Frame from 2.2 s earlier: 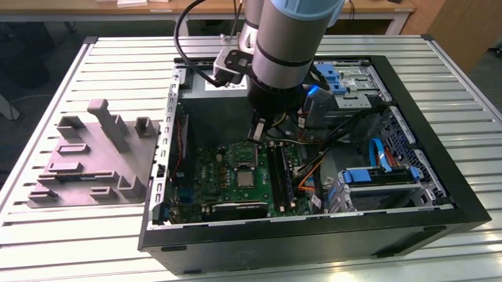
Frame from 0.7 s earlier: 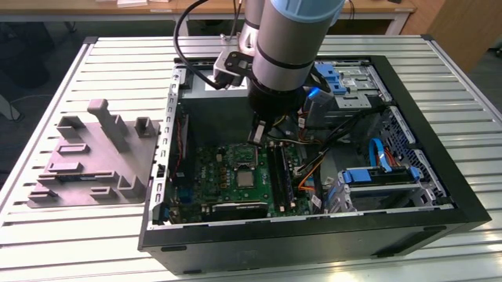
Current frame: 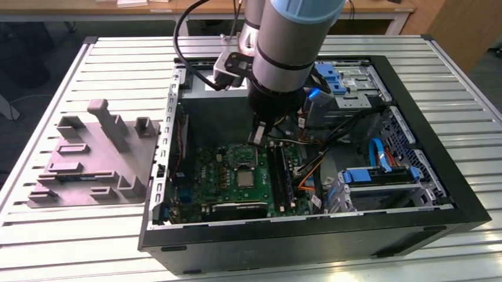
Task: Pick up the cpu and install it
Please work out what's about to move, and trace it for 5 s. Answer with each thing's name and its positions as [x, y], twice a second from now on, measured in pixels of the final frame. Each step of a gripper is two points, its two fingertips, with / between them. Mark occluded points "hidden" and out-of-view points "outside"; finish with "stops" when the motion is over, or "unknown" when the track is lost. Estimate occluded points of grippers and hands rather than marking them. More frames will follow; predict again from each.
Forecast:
metal CPU socket retention bracket: [245, 156] [245, 156] [245, 157] [245, 157] [245, 158] [245, 160] [245, 161] [245, 168] [245, 173] stops
gripper: [260, 145]/[260, 145] [260, 146]/[260, 146] [261, 147]/[261, 147] [261, 147]/[261, 148] [261, 148]/[261, 148] [261, 149]/[261, 149] [261, 151]/[261, 151] [261, 152]/[261, 152] [262, 154]/[261, 154] [261, 158]/[261, 158] [259, 160]/[259, 160]

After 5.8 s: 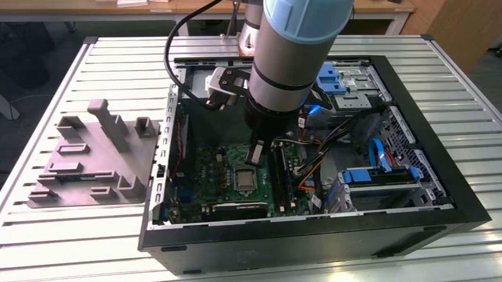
gripper: [259, 160]/[259, 160] [259, 160]/[259, 160] [262, 160]/[262, 160] [265, 157]/[265, 157] [267, 151]/[266, 152] [268, 149]/[268, 149] [270, 147]/[270, 147] [270, 145]/[270, 146] stops

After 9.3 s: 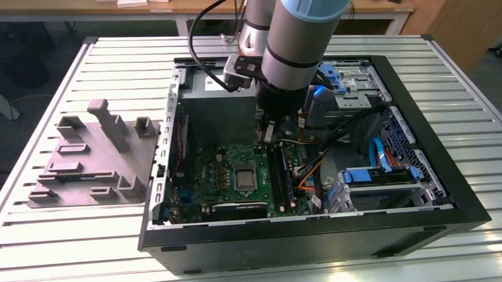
thin metal socket lever: [256, 155] [256, 156] [256, 157] [256, 158] [256, 160] [256, 161] [256, 162] stops
gripper: [266, 146]/[266, 146] [265, 148]/[265, 148] [266, 150]/[266, 151] [265, 154]/[265, 154] [264, 156]/[264, 156] [264, 158]/[264, 158] [264, 159]/[264, 159] [264, 159]/[264, 159] stops

